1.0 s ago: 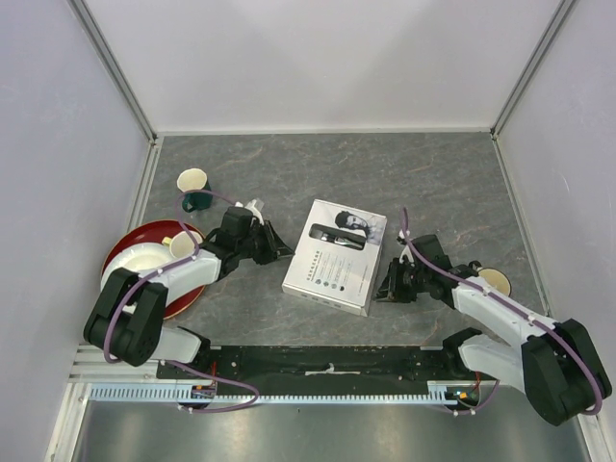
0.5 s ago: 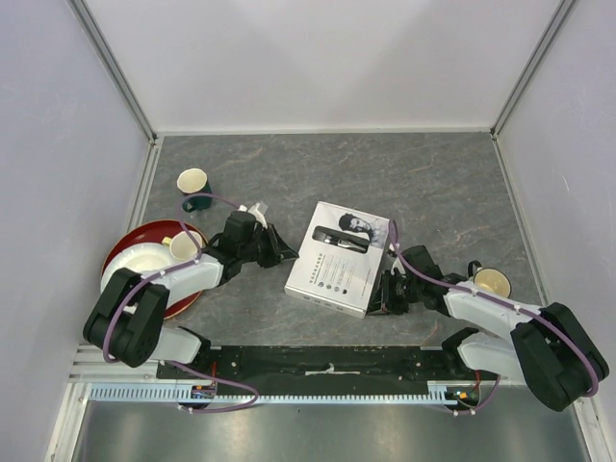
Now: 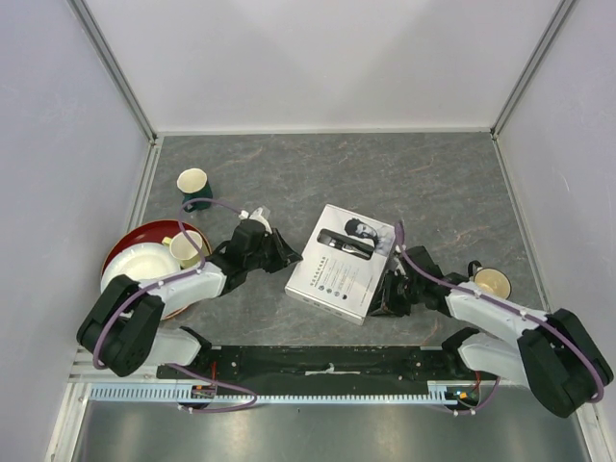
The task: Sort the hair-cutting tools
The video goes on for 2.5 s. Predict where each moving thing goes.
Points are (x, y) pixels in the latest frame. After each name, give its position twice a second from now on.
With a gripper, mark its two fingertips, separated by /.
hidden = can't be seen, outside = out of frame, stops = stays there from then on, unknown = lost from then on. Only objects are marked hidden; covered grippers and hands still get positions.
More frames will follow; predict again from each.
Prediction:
white hair clipper box: (342, 263) (339, 263) (337, 264) (329, 254) (322, 246) (322, 246)
robot's left gripper: (299, 260)/(301, 259) (271, 257)/(285, 253) (281, 269)/(298, 269) (288, 283)/(303, 282) (272, 248)/(292, 247) (240, 233)/(265, 234)
robot's right gripper: (367, 312)/(370, 313) (369, 261)/(393, 267) (363, 275)/(385, 280) (347, 246)/(364, 248) (345, 214)/(373, 216) (376, 197)/(408, 199)

